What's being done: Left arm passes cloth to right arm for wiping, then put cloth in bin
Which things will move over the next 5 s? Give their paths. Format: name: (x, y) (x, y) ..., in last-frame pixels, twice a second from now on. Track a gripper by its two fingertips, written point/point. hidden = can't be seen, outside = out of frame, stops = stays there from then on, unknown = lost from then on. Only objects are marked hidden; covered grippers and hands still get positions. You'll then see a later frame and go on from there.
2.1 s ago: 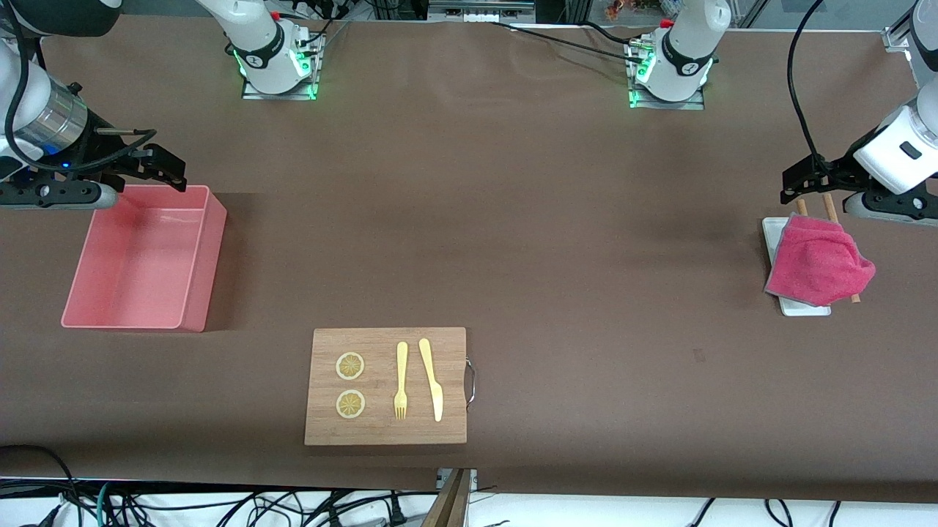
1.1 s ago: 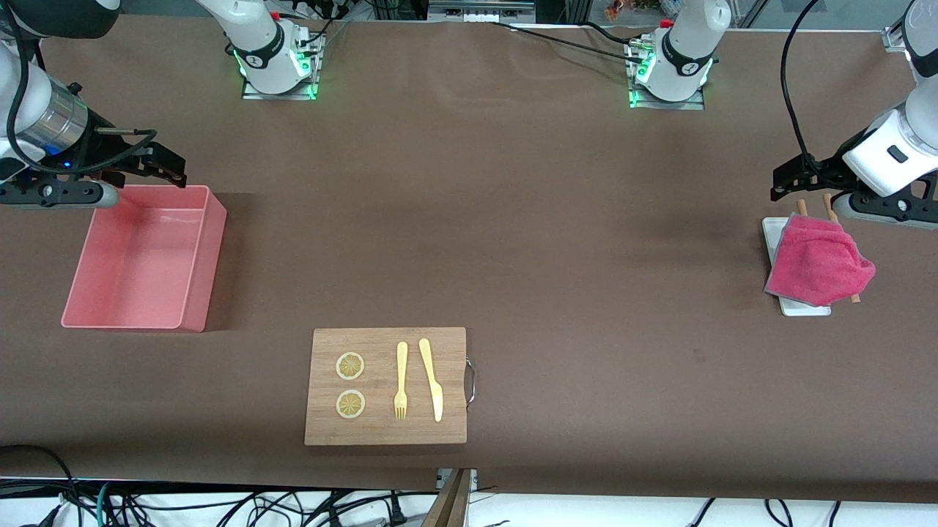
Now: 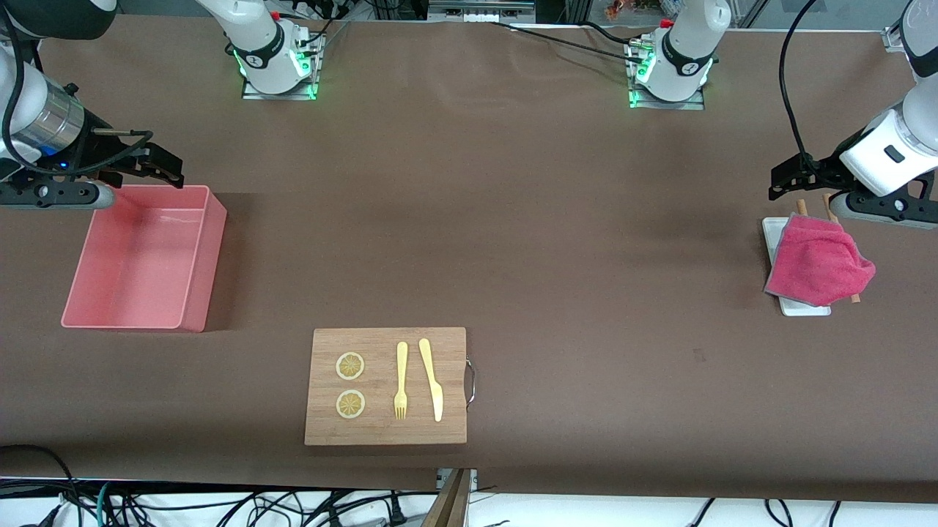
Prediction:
pink and grey cloth: (819, 262) (819, 262) (819, 262) (819, 262) (819, 262) (819, 262) (819, 262) (816, 263) (814, 262) (805, 250) (677, 231)
robot's left gripper: (773, 195)/(828, 203) (772, 195)/(827, 203) (768, 194)/(822, 202) (733, 228)/(783, 237) (736, 228)/(781, 240) (758, 222)/(797, 236) (782, 225)/(818, 239) (799, 234)/(817, 241) (804, 238)/(805, 238) (777, 222)/(778, 223) (674, 207)/(676, 207)

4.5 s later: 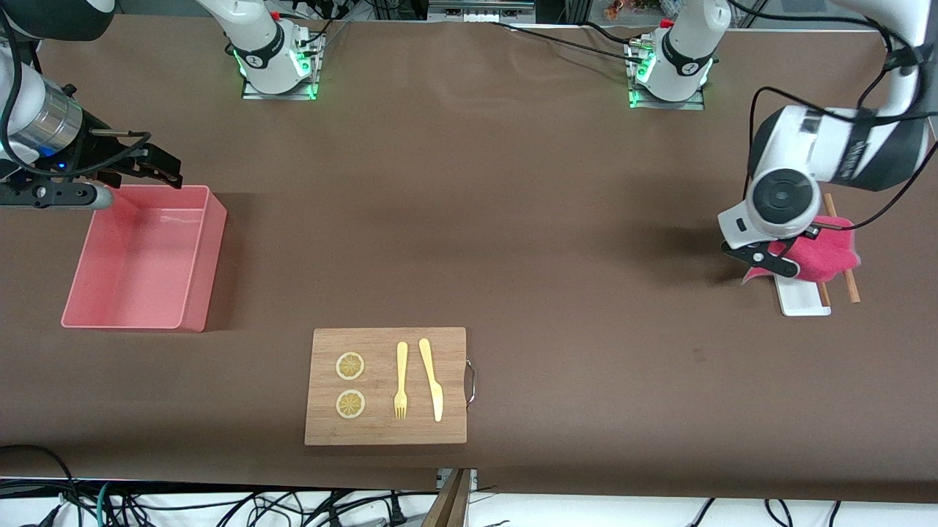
pink and grey cloth: (809, 250) (681, 232) (552, 213) (460, 202) (395, 198) (392, 200) (394, 204) (395, 208) (389, 221) (345, 244) (282, 260)
robot's left gripper: (778, 223)/(780, 224) (678, 207)/(679, 208) (566, 187)/(567, 187) (457, 175)/(458, 175) (391, 174)/(392, 174) (386, 174)/(387, 174) (386, 174)/(387, 174) (387, 175)/(388, 174) (384, 180)/(392, 174) (417, 203)/(451, 184) (531, 226)/(577, 213)
robot's right gripper: (121, 183)/(177, 184) (121, 182)/(177, 183) (135, 195)/(189, 190) (200, 216)/(234, 179) (307, 228)/(309, 177) (370, 241)/(366, 190) (397, 246)/(393, 196) (406, 240)/(404, 209) (381, 236)/(381, 234) (341, 239)/(341, 238) (268, 242)/(269, 242)

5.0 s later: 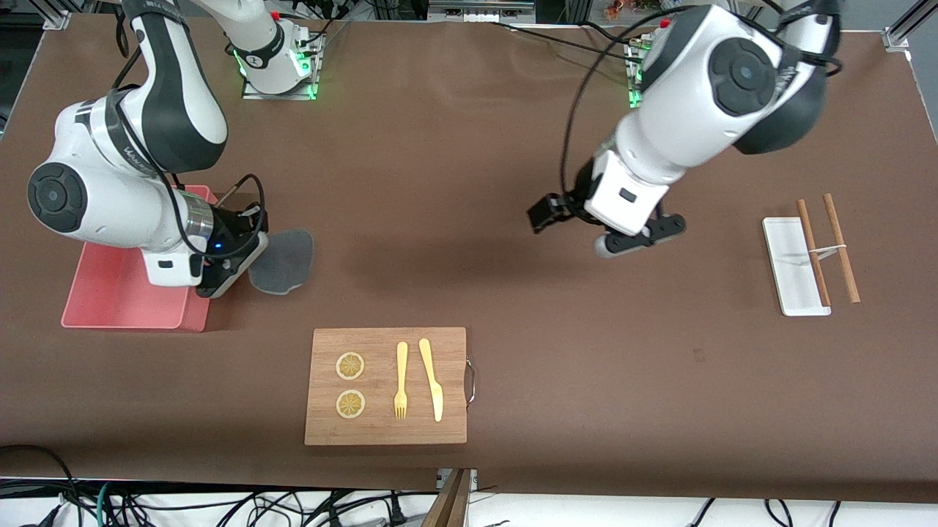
pink and grey cloth: (280, 261) (279, 275) (279, 289) (290, 287) (333, 278) (388, 269) (427, 259) (395, 272) (349, 277) (270, 277) (200, 255)
robot's left gripper: (534, 226)/(581, 214) (641, 216)/(695, 221) (752, 194)/(814, 206) (783, 182)/(846, 191) (781, 181)/(843, 191) stops
robot's right gripper: (266, 242)/(267, 241) (251, 249)/(252, 249) (260, 273)/(261, 273) (289, 274)/(289, 274) (354, 265)/(355, 265) (406, 259)/(406, 259) (445, 241)/(446, 241) (396, 268)/(397, 269) (331, 270)/(332, 270) (238, 265)/(239, 265) (184, 237)/(185, 237)

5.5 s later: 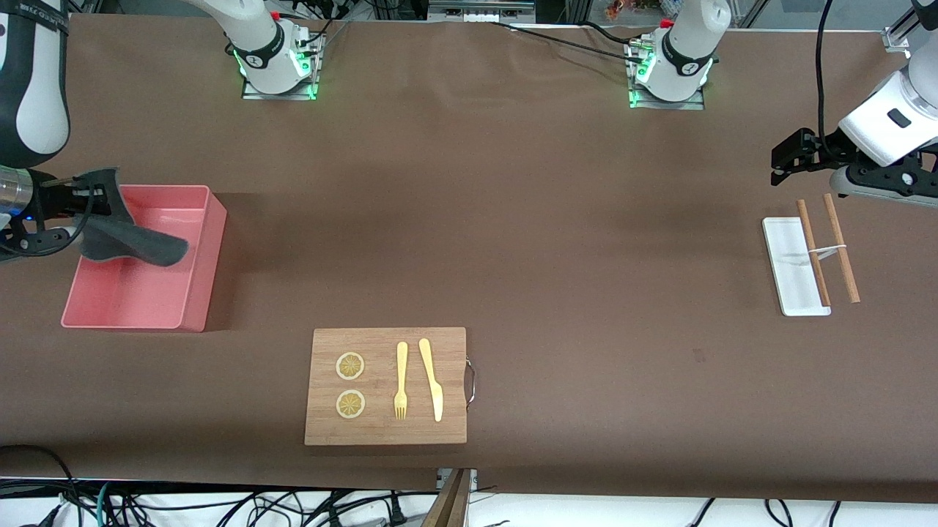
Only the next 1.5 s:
pink and grey cloth: (123, 231) (147, 246) (163, 258) (164, 259)
robot's right gripper: (106, 210)/(107, 209) (106, 218)/(116, 216) (85, 227)/(131, 222) (107, 214)/(158, 207)

